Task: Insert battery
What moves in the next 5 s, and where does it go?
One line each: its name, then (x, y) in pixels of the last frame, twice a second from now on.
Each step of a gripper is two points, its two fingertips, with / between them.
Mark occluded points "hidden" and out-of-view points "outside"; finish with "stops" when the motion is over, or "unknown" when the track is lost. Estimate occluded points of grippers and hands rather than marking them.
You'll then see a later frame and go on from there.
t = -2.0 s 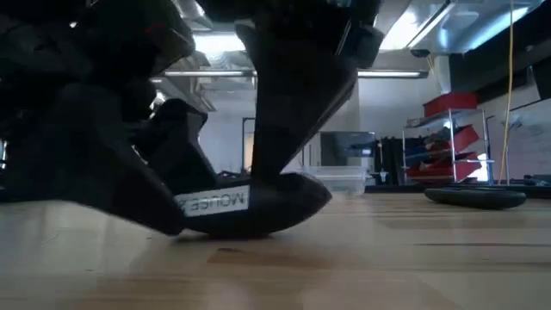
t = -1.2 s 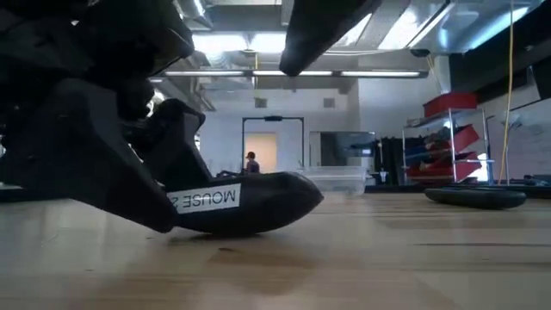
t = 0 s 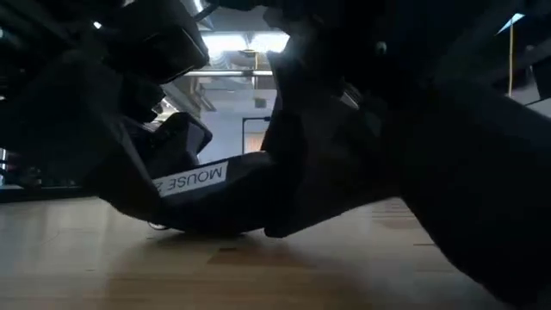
black computer mouse: (227, 195) (337, 179) (428, 173) (477, 188) (485, 199) stops
round black clock: hidden (213, 187) (213, 187) (213, 187) (213, 187) (193, 193) (161, 202) (129, 211) (112, 217) (135, 214) (205, 200)
left gripper: (158, 220)/(207, 198) (187, 168)/(214, 154) (185, 153)/(214, 141) (184, 149)/(213, 137) (202, 145)/(216, 138) (206, 148)/(212, 144) (195, 158)/(201, 154) (183, 168)/(190, 165) (141, 179)/(153, 174) (110, 185)/(125, 179) (125, 186)/(137, 180)
right gripper: (272, 233)/(257, 185) (385, 197)/(359, 168) (455, 182)/(432, 159) (510, 180)/(485, 163) (453, 114)/(431, 90) (367, 81)/(350, 52) (307, 102)/(292, 75) (248, 122)/(235, 98) (230, 187)/(203, 137) (240, 225)/(205, 163) (249, 179)/(230, 150)

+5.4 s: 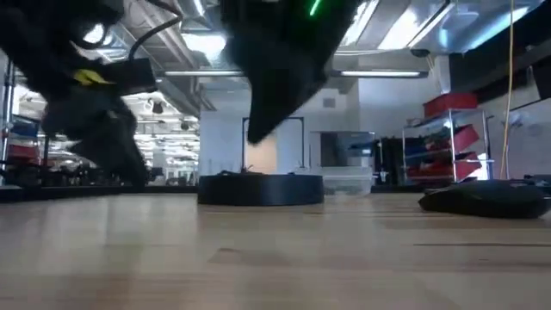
round black clock: (261, 189) (238, 192) (199, 195) (185, 186) (191, 169) (196, 156) (207, 142) (217, 132) (222, 128) (224, 127) (226, 127)
left gripper: (138, 186)/(146, 181) (172, 164)/(178, 159) (140, 183)/(149, 178) (115, 195)/(128, 188) (105, 196)/(122, 186) (110, 201)/(127, 189) (118, 170)/(131, 162) (130, 146)/(139, 141) (138, 131)/(144, 127) (140, 125)/(146, 122) (142, 124)/(148, 121)
right gripper: (256, 143)/(250, 140) (231, 170)/(215, 165) (291, 181)/(281, 177) (311, 178)/(304, 174) (291, 168)/(281, 162) (279, 146)/(269, 141) (292, 137)/(282, 131) (298, 122)/(288, 118) (296, 112)/(288, 109) (298, 111)/(292, 108) (304, 112)/(297, 109)

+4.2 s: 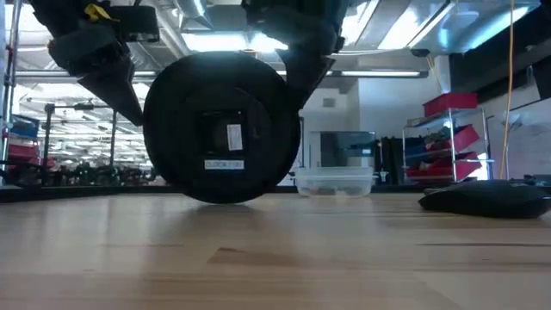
round black clock: (222, 127) (225, 127) (227, 127) (214, 149) (180, 191) (180, 192) (177, 174) (185, 150) (193, 125) (208, 118) (209, 118)
left gripper: (139, 126)/(145, 122) (141, 125)/(147, 121) (143, 124)/(149, 120) (142, 124)/(149, 120) (126, 142)/(135, 137) (84, 208)/(103, 195) (84, 200)/(108, 185) (93, 175)/(116, 160) (102, 150)/(124, 136) (118, 135)/(133, 124) (120, 129)/(135, 120)
right gripper: (295, 110)/(288, 108) (301, 111)/(294, 108) (306, 112)/(300, 109) (303, 113)/(297, 110) (283, 124)/(278, 122) (294, 187)/(288, 183) (278, 182)/(273, 178) (284, 145)/(284, 151) (290, 108)/(295, 124) (299, 98)/(307, 116) (305, 96)/(312, 116)

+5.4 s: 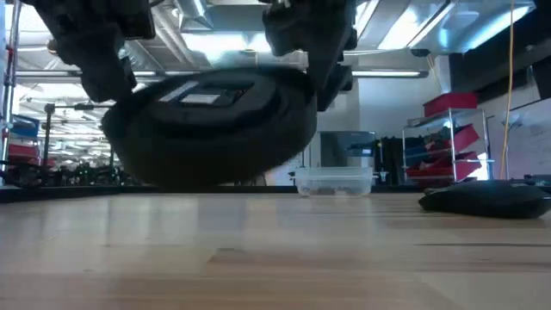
round black clock: (209, 127) (199, 151) (190, 172) (193, 187) (196, 196) stops
left gripper: (121, 115)/(138, 108) (118, 143)/(131, 141) (117, 167)/(128, 167) (119, 178)/(130, 176) (126, 180)/(136, 176) (141, 169)/(149, 165) (156, 157)/(162, 153) (164, 151)/(170, 146) stops
right gripper: (316, 90)/(321, 110) (298, 112)/(305, 126) (289, 134)/(296, 142) (303, 142)/(309, 144) (316, 152)/(321, 150) (326, 166)/(331, 165) (336, 180)/(342, 179) (341, 185)/(346, 184) (337, 177)/(342, 176) (335, 174)/(339, 172) (337, 191)/(341, 189)

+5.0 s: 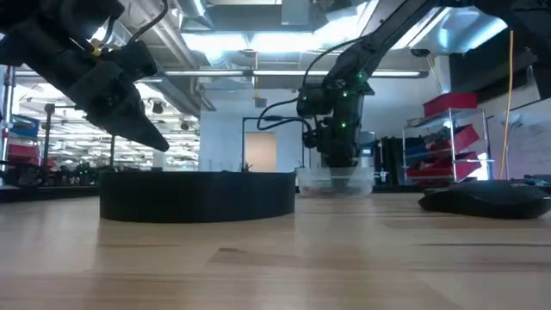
round black clock: (197, 196) (197, 196) (197, 196) (197, 196) (197, 196) (213, 197) (217, 197) (217, 197) (223, 197) (232, 197) (239, 197)
black and copper battery: hidden (336, 190) (329, 174) (305, 138) (245, 107) (236, 122) (218, 153) (214, 165) (215, 170) hidden hidden
left gripper: (164, 152)/(170, 147) (164, 152)/(170, 147) (163, 152)/(168, 148) (153, 160)/(159, 155) (124, 183)/(136, 173) (128, 184)/(145, 172) (131, 185)/(148, 173) (131, 185)/(149, 173) (133, 184)/(149, 172) (136, 183)/(149, 172) (137, 180)/(148, 172)
right gripper: (337, 191)/(341, 189) (336, 191)/(340, 189) (328, 176)/(332, 174) (303, 142)/(308, 140) (244, 116)/(251, 111) (236, 132)/(242, 126) (217, 160)/(224, 157) (212, 173)/(219, 169) (216, 178)/(222, 175) (216, 173)/(223, 171) (216, 168)/(223, 168)

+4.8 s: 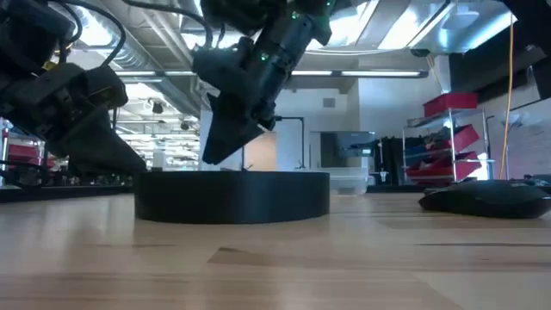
round black clock: (232, 197) (250, 197) stops
left gripper: (136, 183)/(149, 172) (139, 177)/(147, 171) (139, 177)/(147, 171) (141, 175)/(149, 168) (143, 172)/(150, 166) stops
right gripper: (208, 163)/(215, 164) (228, 176)/(233, 174) (225, 169)/(230, 169) (228, 173)/(233, 172) (236, 166)/(241, 167) (238, 162)/(243, 163) (235, 169)/(241, 169) (233, 175)/(238, 174) (233, 176)/(238, 174) (236, 178)/(241, 176) (238, 180)/(243, 178)

